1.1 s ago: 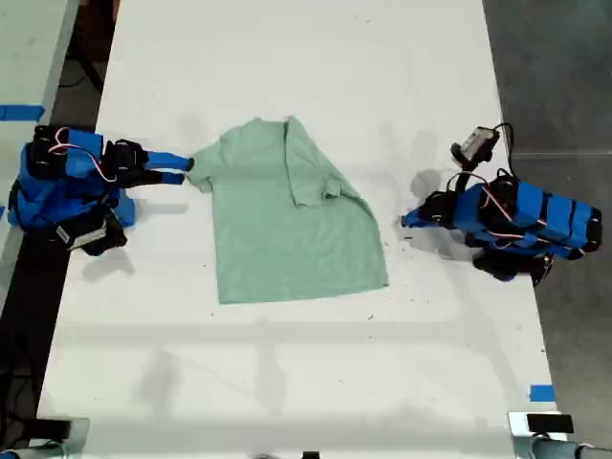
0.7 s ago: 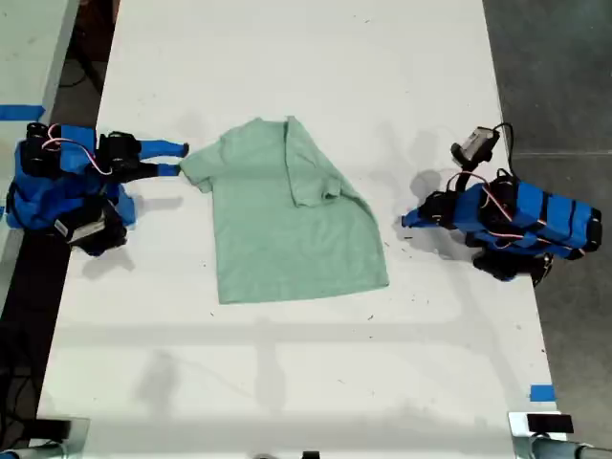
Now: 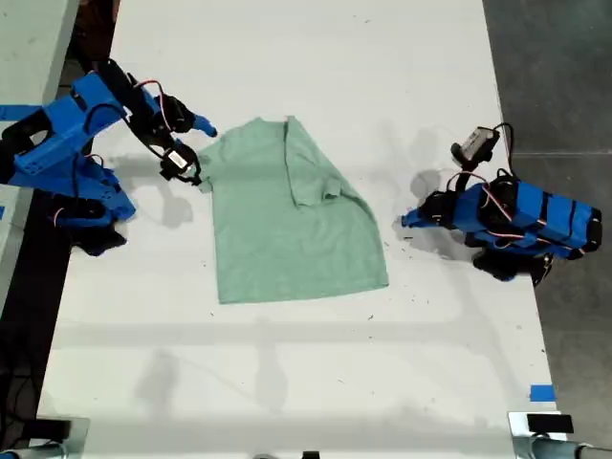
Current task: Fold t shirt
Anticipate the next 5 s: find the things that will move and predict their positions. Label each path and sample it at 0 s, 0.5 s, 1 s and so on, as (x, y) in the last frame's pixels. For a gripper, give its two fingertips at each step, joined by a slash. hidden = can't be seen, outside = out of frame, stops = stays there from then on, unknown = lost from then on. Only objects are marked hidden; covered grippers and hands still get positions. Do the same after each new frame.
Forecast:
robot's left gripper: (191, 149)/(210, 141) (185, 170)/(206, 164) (189, 169)/(190, 168) (216, 150)/(216, 150) (241, 181)/(241, 181) (264, 189)/(265, 189) (264, 192)/(289, 196) (226, 164)/(252, 162) (166, 146)/(170, 145) (181, 143)/(181, 143) (205, 177)/(205, 177)

